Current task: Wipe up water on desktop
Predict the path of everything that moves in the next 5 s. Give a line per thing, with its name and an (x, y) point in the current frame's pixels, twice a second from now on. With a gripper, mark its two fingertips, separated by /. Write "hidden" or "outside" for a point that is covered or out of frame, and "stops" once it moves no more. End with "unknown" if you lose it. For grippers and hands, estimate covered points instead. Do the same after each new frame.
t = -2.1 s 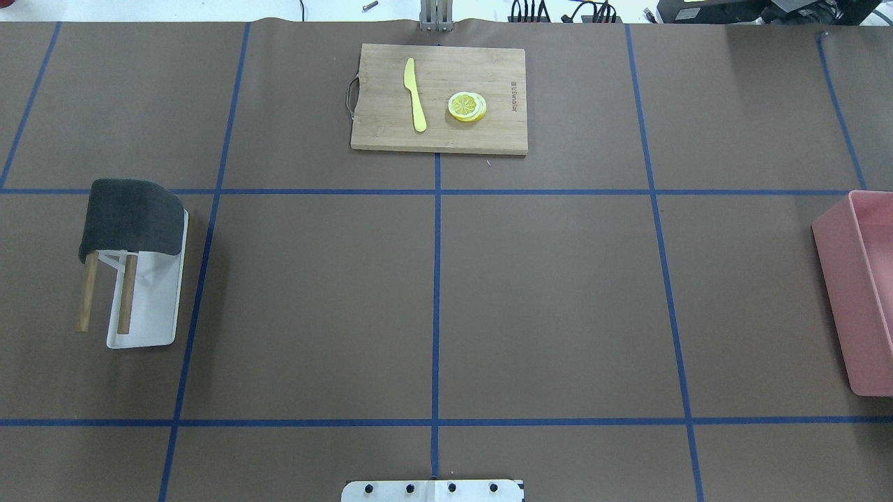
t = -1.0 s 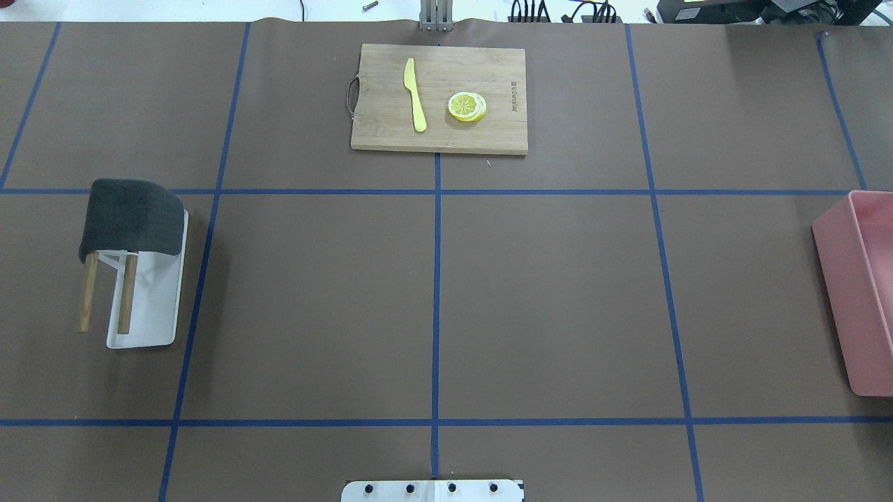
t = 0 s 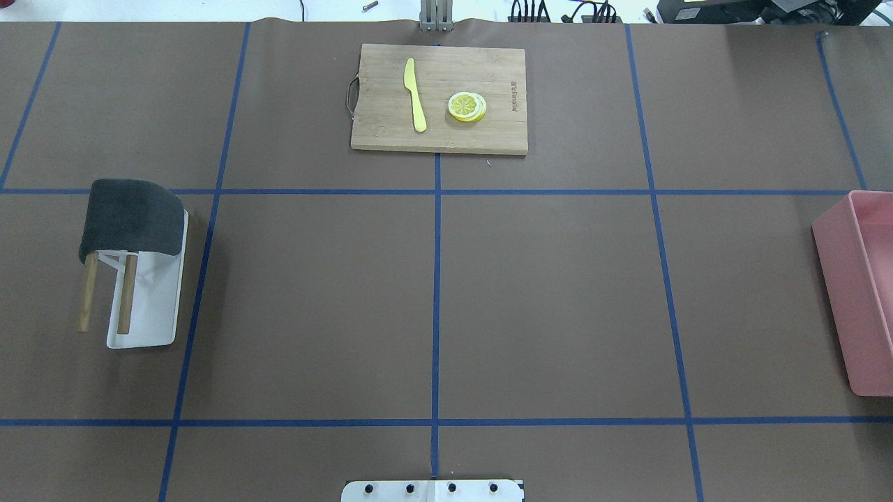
dark grey cloth: (134, 219) (134, 219) (134, 219) (134, 219) (134, 219) (134, 219) (134, 219) (134, 219) (134, 219) (133, 220) (111, 203)
robot's left gripper: outside outside outside outside outside (11, 194)/(60, 172) (49, 214)/(96, 197) (70, 224)/(109, 212) (88, 223)/(100, 219) (92, 222)/(94, 222) (79, 208)/(80, 207)

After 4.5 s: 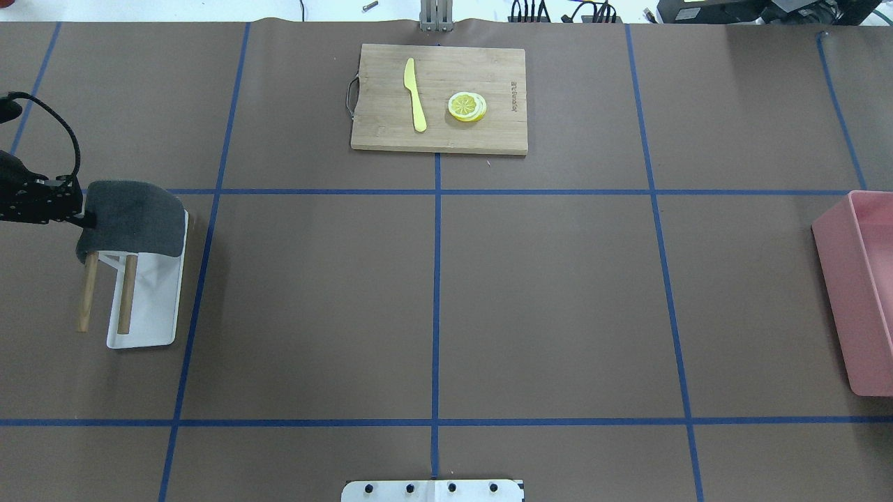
dark grey cloth: (133, 220) (111, 203) (100, 182) (126, 154) (215, 148) (305, 162) (348, 173) (430, 182) (462, 190) (502, 218) (519, 233)
robot's left gripper: (92, 222)/(94, 222) (79, 207)/(80, 207) (60, 173)/(61, 172) (108, 127)/(109, 126) (205, 121)/(206, 119) (293, 140)/(294, 139) (361, 142)/(362, 141) (416, 149)/(417, 147) (450, 157)/(451, 156) (495, 187)/(496, 186) (519, 216)/(520, 214)
robot's right gripper: outside outside outside outside outside (832, 167)/(877, 155) (741, 184)/(775, 155) (631, 201)/(665, 160) (556, 236)/(593, 190) (529, 258)/(567, 210) (525, 263)/(561, 216)

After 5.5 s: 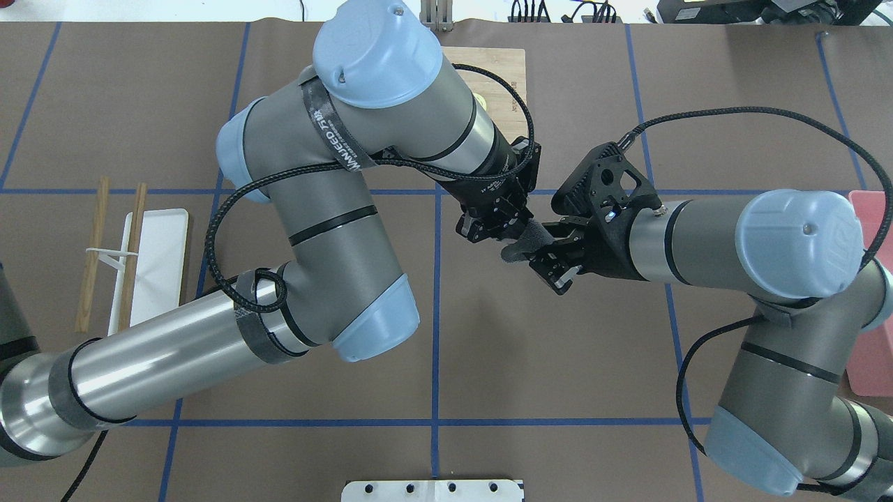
dark grey cloth: (529, 241) (531, 247) (532, 249) (537, 245) (577, 226) (675, 196) (739, 198) (739, 234) (739, 269) (705, 301) (675, 349)
robot's left gripper: (524, 218)/(525, 217) (523, 218)/(524, 217) (522, 218)/(523, 216) (503, 222)/(527, 188) (454, 195)/(489, 138) (387, 153)/(428, 100) (256, 159)/(314, 129) (172, 162)/(235, 145) (138, 153)/(201, 134) (111, 138)/(176, 123) (84, 119)/(151, 110)
robot's right gripper: (525, 257)/(548, 228) (531, 247)/(537, 240) (536, 244)/(538, 242) (539, 244)/(541, 242) (579, 234)/(581, 233) (692, 178)/(694, 176) (761, 184)/(764, 183) (762, 210)/(764, 209) (738, 251)/(741, 250) (696, 290)/(698, 289) (643, 349)/(646, 348)

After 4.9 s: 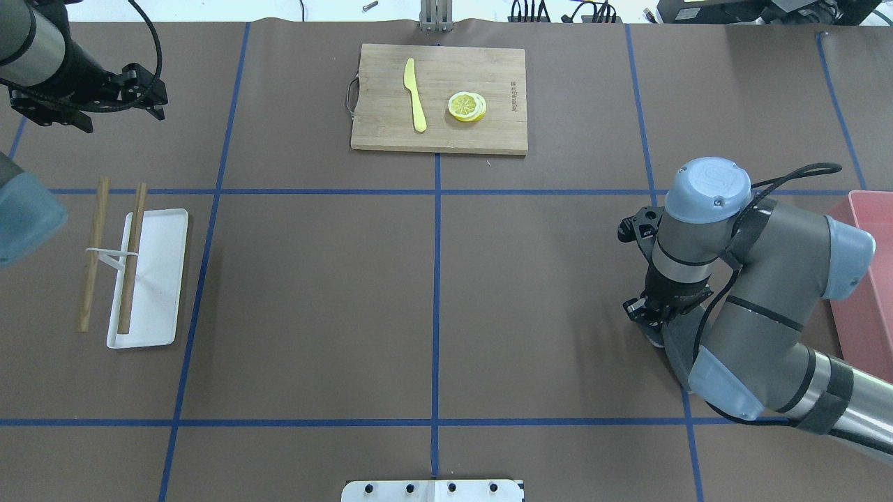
dark grey cloth: (677, 346) (663, 368) (672, 347) (700, 278) (686, 260) (676, 303) (691, 373) (712, 370) (728, 332) (749, 271) (775, 199)
robot's left gripper: (87, 121)/(154, 111) (75, 113)/(143, 108) (44, 112)/(114, 111) (23, 105)/(95, 103) outside outside outside outside stops
robot's right gripper: (648, 340)/(650, 340) (640, 361)/(642, 360) (680, 301)/(682, 300) (694, 247)/(696, 246) (673, 234)/(675, 233) (657, 286)/(659, 285) (667, 358)/(669, 357) (688, 362)/(690, 361) (720, 306)/(722, 305) (715, 246)/(717, 245) (740, 166)/(743, 165)

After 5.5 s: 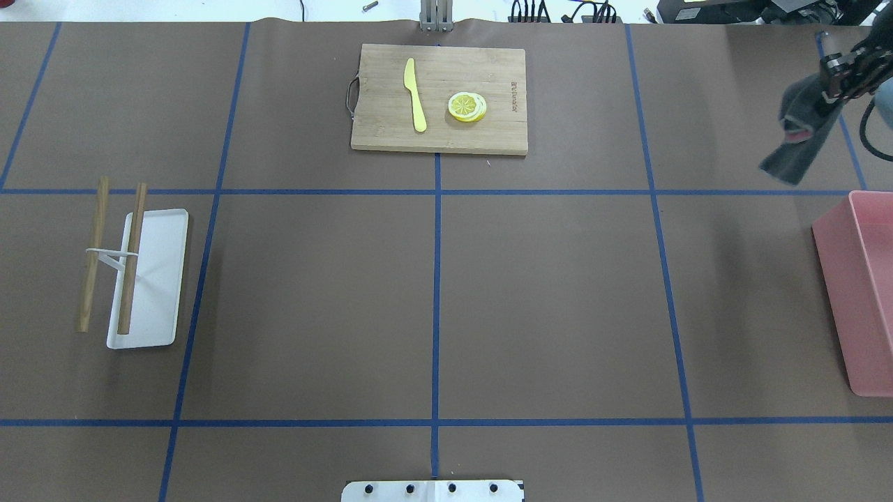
dark grey cloth: (801, 128) hidden hidden (885, 276) (885, 287) stops
robot's right gripper: (834, 113)/(837, 113) outside outside outside outside outside outside outside stops

